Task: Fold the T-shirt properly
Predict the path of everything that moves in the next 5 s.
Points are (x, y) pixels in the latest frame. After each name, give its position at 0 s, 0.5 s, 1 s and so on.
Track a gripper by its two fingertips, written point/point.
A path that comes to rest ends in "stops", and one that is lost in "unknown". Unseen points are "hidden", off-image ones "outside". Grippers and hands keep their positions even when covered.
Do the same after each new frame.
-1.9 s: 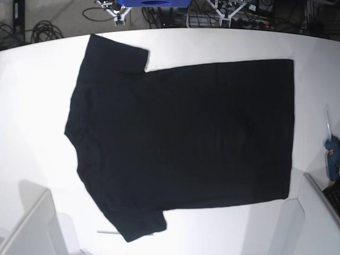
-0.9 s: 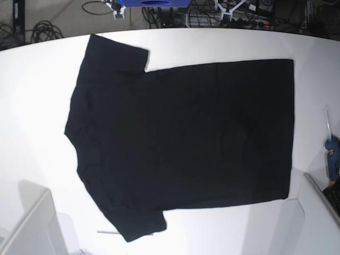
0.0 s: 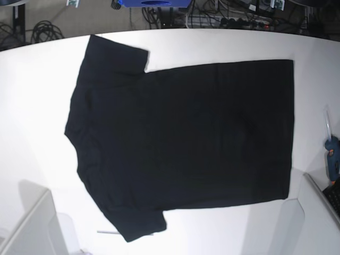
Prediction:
black T-shirt: (179, 136) (179, 136) (179, 136) (179, 136) (179, 136) (179, 136) (179, 136) (179, 135) (180, 129) (182, 122) (182, 117)
robot's left gripper: (266, 2)/(266, 2) (295, 30)/(295, 30) (313, 49)/(300, 50) (323, 41)/(311, 44) (320, 49)/(308, 51) (302, 61)/(290, 63) (294, 71)/(282, 74) (287, 70)/(287, 70) (291, 61)/(290, 61) (292, 56)/(291, 56) (293, 52)/(292, 52)
robot's right gripper: outside (60, 38)/(60, 38) (82, 76)/(68, 69) (79, 74)/(67, 66) (93, 73)/(81, 66) (89, 65)/(89, 65) (90, 65)/(89, 65) (89, 66)/(89, 65) (89, 56)/(89, 56) (96, 42)/(96, 42) (98, 40)/(98, 40)

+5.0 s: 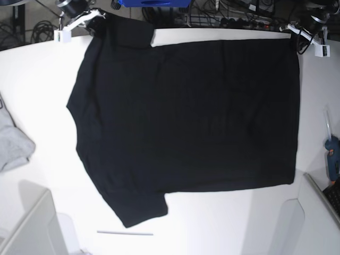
black T-shirt: (182, 117) (182, 118) (182, 118) (182, 125) (183, 137) (184, 143) (184, 146) stops
robot's left gripper: (293, 52)/(292, 52) (293, 53)/(292, 53) (293, 62)/(293, 62) (299, 78)/(299, 79) (304, 91)/(303, 91) (305, 96)/(305, 96) (310, 109)/(309, 109) (305, 113)/(304, 113) (307, 117)/(306, 118) (331, 111)/(317, 122) (326, 74)/(316, 86)
robot's right gripper: (98, 40)/(98, 40) (87, 44)/(87, 44) (89, 63)/(88, 63) (91, 89)/(91, 88) (85, 117)/(85, 117) (87, 136)/(87, 136) (90, 145)/(90, 145) (98, 151)/(98, 151) (99, 150)/(99, 150) (84, 153)/(75, 148) (80, 106)/(69, 94)

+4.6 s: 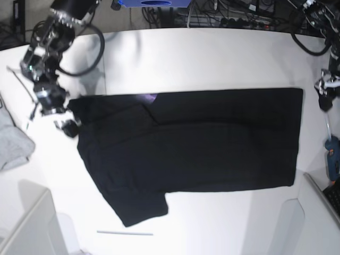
black T-shirt: (184, 147) (184, 147) (184, 147) (184, 146) (184, 146) (184, 136) (184, 115) (184, 103) (184, 98) stops
robot's left gripper: (337, 99)/(324, 111) (323, 77)/(312, 90) (313, 88)/(302, 101) (303, 99)/(296, 107) (292, 105)/(291, 106) (297, 95)/(296, 96) (300, 75)/(299, 75) (301, 63)/(300, 64) (301, 60)/(300, 60) (302, 60)/(301, 60) (328, 56)/(311, 65)
robot's right gripper: (71, 141)/(63, 134) (82, 104)/(72, 92) (81, 110)/(73, 97) (82, 116)/(74, 103) (76, 113)/(73, 108) (72, 102)/(72, 101) (68, 78)/(67, 78) (68, 62)/(68, 61) (68, 58)/(68, 57) (71, 59)/(65, 51) (52, 61)/(46, 50)

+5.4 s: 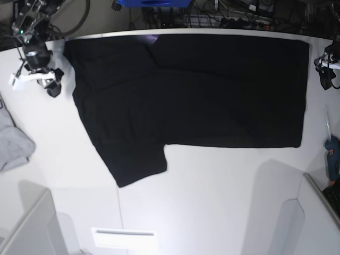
robot's left gripper: outside/(324, 89) (321, 95)/(321, 95) (329, 89)/(313, 93) (330, 89)/(315, 93) (329, 93)/(315, 98) (323, 128)/(309, 134) (314, 148)/(301, 154) (304, 148)/(290, 153) (295, 150)/(295, 150) (296, 154)/(295, 154) (303, 136)/(302, 136)
robot's right gripper: (51, 99)/(43, 90) (79, 149)/(67, 142) (92, 170)/(77, 162) (112, 167)/(96, 162) (113, 164)/(103, 162) (109, 162)/(109, 162) (109, 162)/(109, 162) (109, 163)/(109, 163) (109, 164)/(108, 163) (109, 175)/(109, 175) (105, 168)/(104, 168)

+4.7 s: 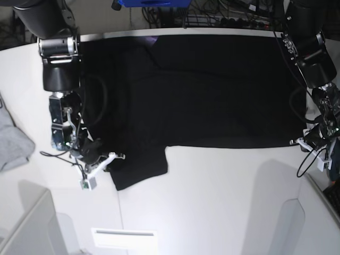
black T-shirt: (185, 97) (183, 91) (184, 85) (185, 79) (187, 74) (189, 72) (189, 71) (189, 69) (189, 69) (189, 69) (186, 75)
robot's left gripper: (302, 150)/(301, 150) (307, 134)/(306, 134) (307, 126)/(306, 126) (310, 110)/(309, 110) (309, 102)/(308, 102) (308, 100)/(308, 100) (308, 98)/(308, 98) (308, 91)/(308, 91) (308, 88)/(306, 88) (332, 94)/(322, 93) (300, 79)/(300, 79)
robot's right gripper: (110, 173)/(110, 173) (95, 165)/(94, 165) (89, 150)/(88, 150) (82, 134)/(81, 134) (75, 108)/(74, 108) (77, 93)/(77, 93) (81, 80)/(81, 80) (80, 74)/(80, 74) (83, 74)/(74, 71) (82, 83)/(76, 82) (87, 84)/(87, 84)

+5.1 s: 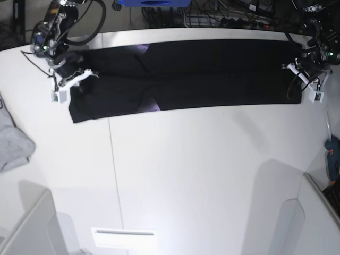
black T-shirt: (185, 76) (178, 89) (178, 89) (178, 89) (179, 89) (181, 88) (182, 88) (173, 88) (169, 88) stops
robot's left gripper: (293, 85)/(292, 85) (296, 105)/(296, 105) (325, 95)/(310, 97) (300, 94)/(283, 98) (281, 96)/(280, 96) (307, 98)/(305, 99) (268, 90)/(266, 90) (224, 99)/(222, 99) (196, 102)/(195, 101) (196, 101)/(195, 100) (204, 100)/(184, 96)
robot's right gripper: (86, 93)/(85, 93) (77, 100)/(77, 100) (103, 109)/(103, 109) (111, 109)/(111, 109) stops

